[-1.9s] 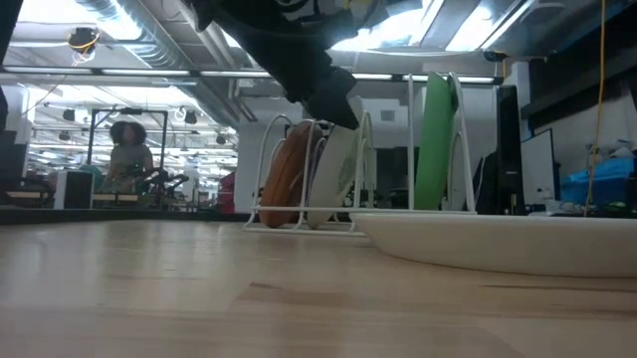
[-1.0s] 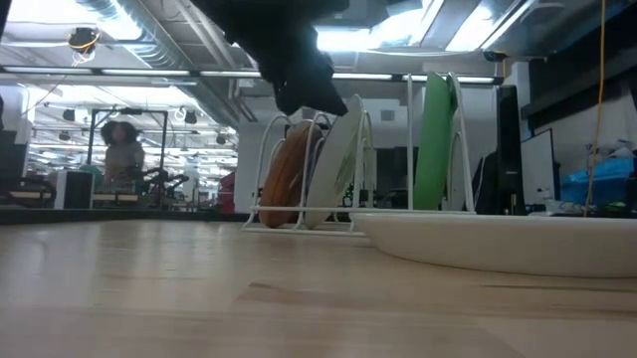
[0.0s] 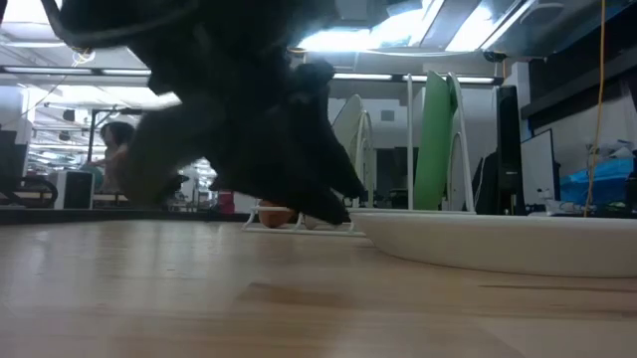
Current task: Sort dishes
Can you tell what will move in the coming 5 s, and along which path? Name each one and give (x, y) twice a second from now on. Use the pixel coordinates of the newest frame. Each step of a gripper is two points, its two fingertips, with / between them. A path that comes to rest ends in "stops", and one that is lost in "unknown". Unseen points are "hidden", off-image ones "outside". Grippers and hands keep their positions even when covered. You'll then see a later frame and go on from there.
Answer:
white deep plate: (542, 242) (545, 241) (547, 241) (549, 241) (548, 242) (529, 246) (504, 248) (499, 248) (445, 141) (399, 103) (372, 52)
robot's left gripper: (350, 194)/(335, 217) (374, 187)/(363, 209) (372, 191)/(359, 214) (374, 193)/(359, 216) (373, 193)/(358, 216) (352, 215)/(327, 241) (343, 227)/(312, 253) (321, 271)/(317, 276) (337, 155)/(337, 155) (337, 58)/(337, 58) outside
robot's right gripper: outside outside (542, 103)/(547, 107) (570, 204)/(577, 205) (566, 219)/(574, 226) (561, 239)/(571, 247) (534, 238)/(545, 248) (529, 238)/(540, 249) (529, 220)/(538, 231) (527, 165)/(531, 174) (536, 161)/(538, 168)

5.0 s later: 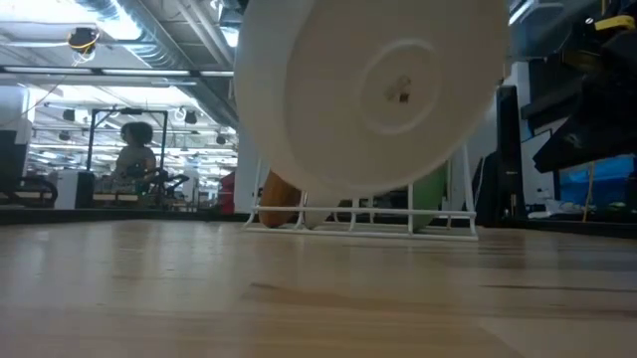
white deep plate: (372, 52) (350, 35) (349, 58) (354, 100) (358, 145) (359, 164) (362, 164) (368, 162) stops
cream plate: (334, 163) (334, 163) (329, 165) (324, 165) stops
green plate: (434, 151) (434, 151) (425, 152) (413, 152) (403, 152) stops
white wire dish rack: (362, 167) (362, 167) (356, 167) (347, 167) (338, 167) stops
robot's left gripper: outside outside outside (360, 24)/(360, 24) (369, 90)/(369, 90) (369, 110)/(373, 108) (363, 109)/(376, 102) (334, 65)/(345, 56) outside (165, 61)/(165, 51) (165, 94)/(165, 85)
robot's right gripper: (536, 161)/(538, 168) (538, 163)/(539, 168) (537, 162)/(538, 167) (537, 162)/(537, 167) (537, 164)/(537, 168) (537, 164)/(538, 168) (546, 171)/(545, 175) (551, 168)/(549, 172) (529, 32)/(529, 39) (540, 70)/(540, 81) (543, 110)/(540, 122)

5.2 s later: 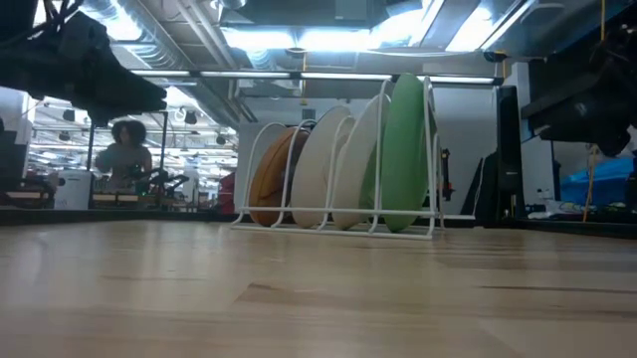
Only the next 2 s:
robot's right gripper: (546, 122)/(543, 134) (547, 121)/(543, 133) (571, 124)/(560, 139) (598, 126)/(580, 144) (554, 120)/(545, 131)

